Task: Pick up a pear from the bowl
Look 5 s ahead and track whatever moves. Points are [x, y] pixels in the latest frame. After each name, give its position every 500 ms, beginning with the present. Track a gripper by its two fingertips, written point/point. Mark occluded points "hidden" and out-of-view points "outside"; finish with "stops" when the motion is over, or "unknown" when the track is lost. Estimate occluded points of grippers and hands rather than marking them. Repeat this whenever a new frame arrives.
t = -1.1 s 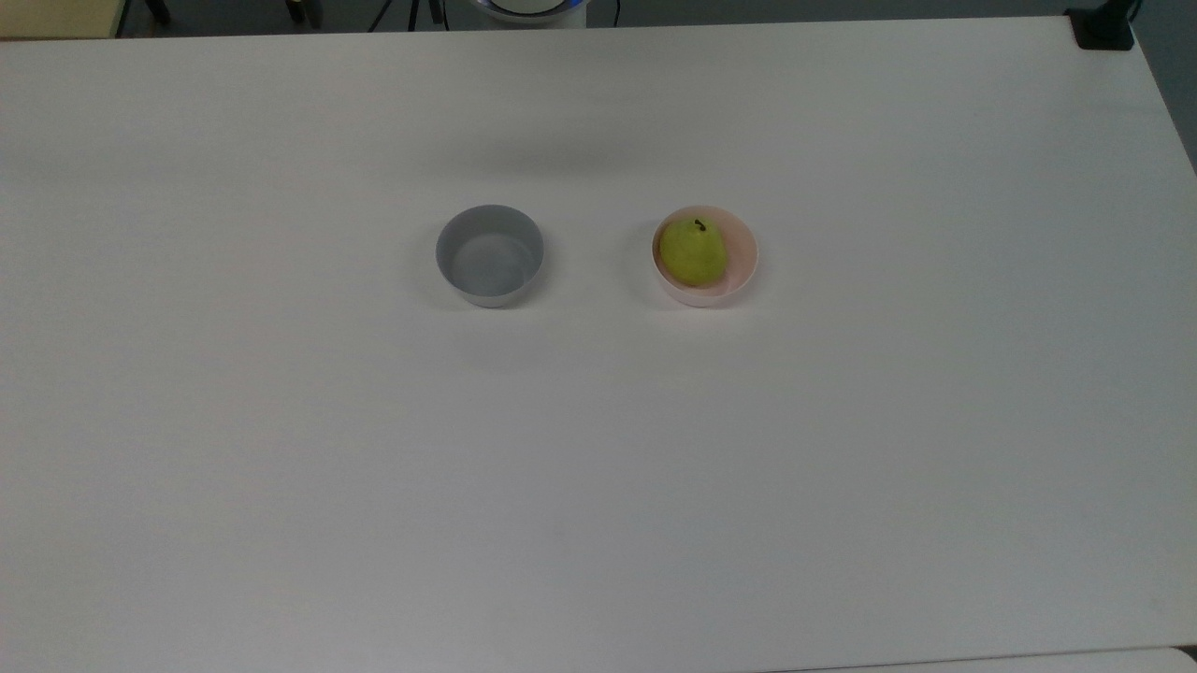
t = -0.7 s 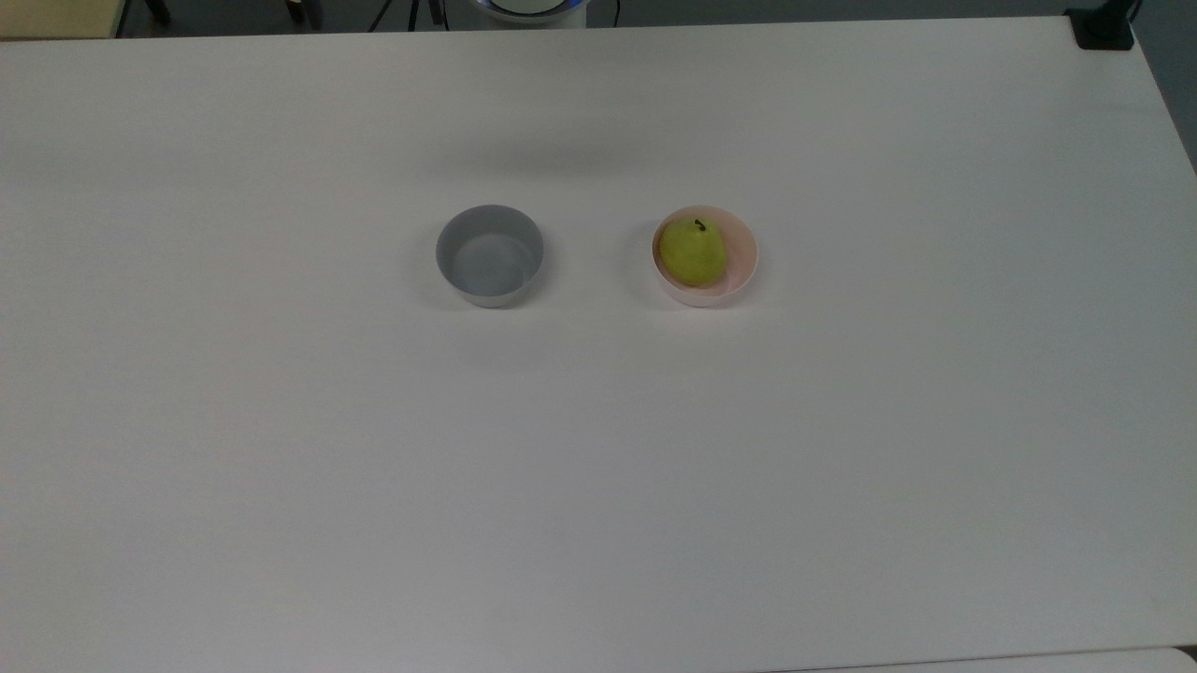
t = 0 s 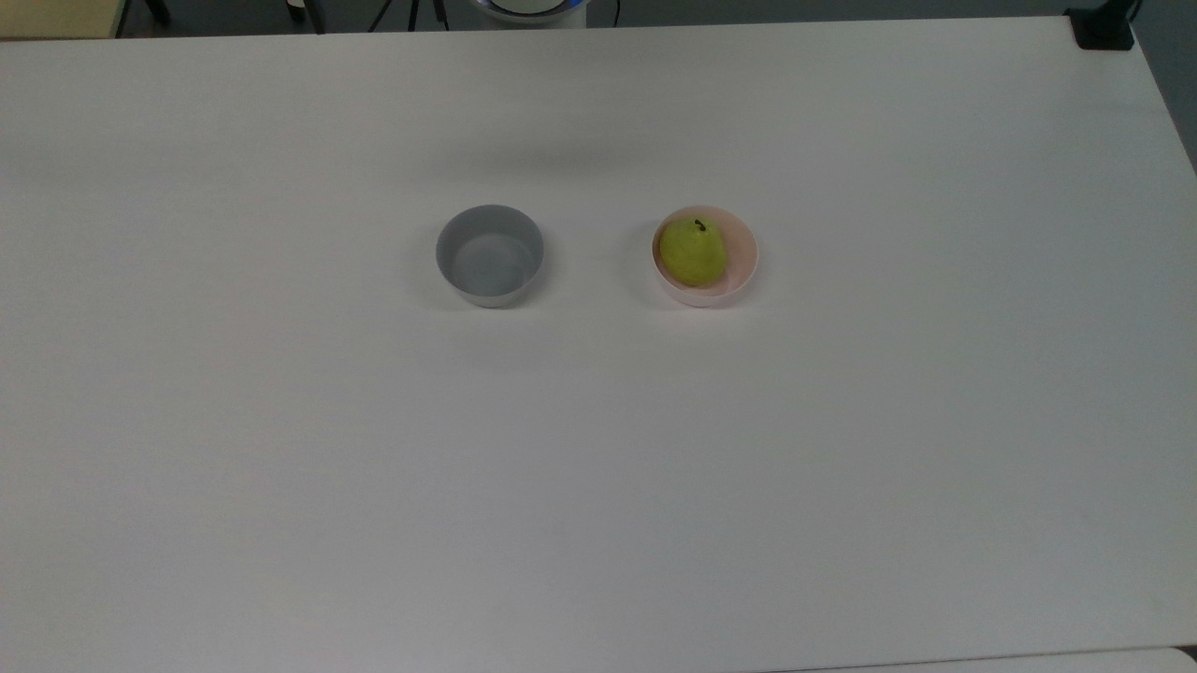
green pear: [694, 252] [694, 252] [694, 252] [694, 252] [694, 252] [694, 252] [691, 254] [691, 238] [667, 175] [591, 129] [474, 116]
black two-finger robot gripper: [318, 30]/[440, 21] [396, 66]/[501, 27] [492, 78]/[592, 37] [608, 158]/[705, 131] [654, 215]/[741, 194] [660, 243]/[736, 224] [669, 248]/[720, 236] [672, 233]/[717, 222] [647, 166]/[699, 159] [563, 117]/[621, 112] [439, 106]/[501, 99]

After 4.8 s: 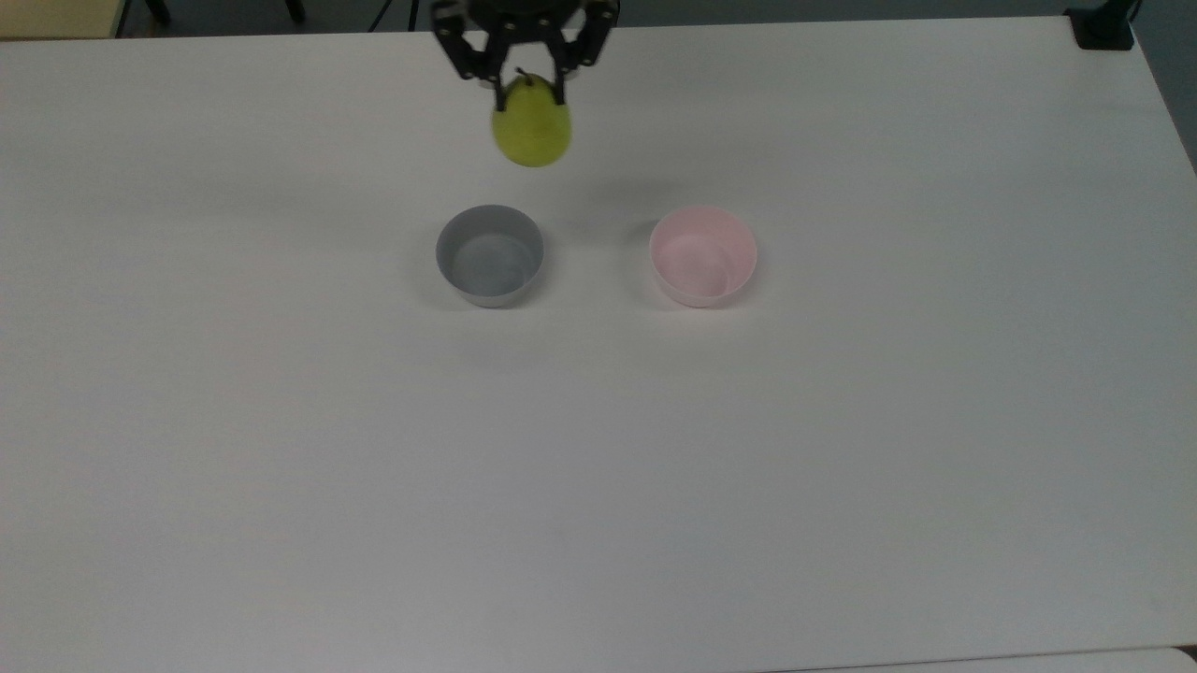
green pear: [531, 120] [414, 113] [308, 177] [300, 248] [311, 284] [316, 293] stops
black two-finger robot gripper: [499, 110]/[559, 103] [375, 102]/[438, 94] [267, 164]/[329, 160] [260, 235]/[317, 233] [270, 272]/[328, 270] [261, 280]/[345, 277] [251, 263]/[347, 261] [257, 198]/[359, 195] [288, 109]/[396, 115] [346, 71]/[457, 75] [323, 53]/[438, 50]

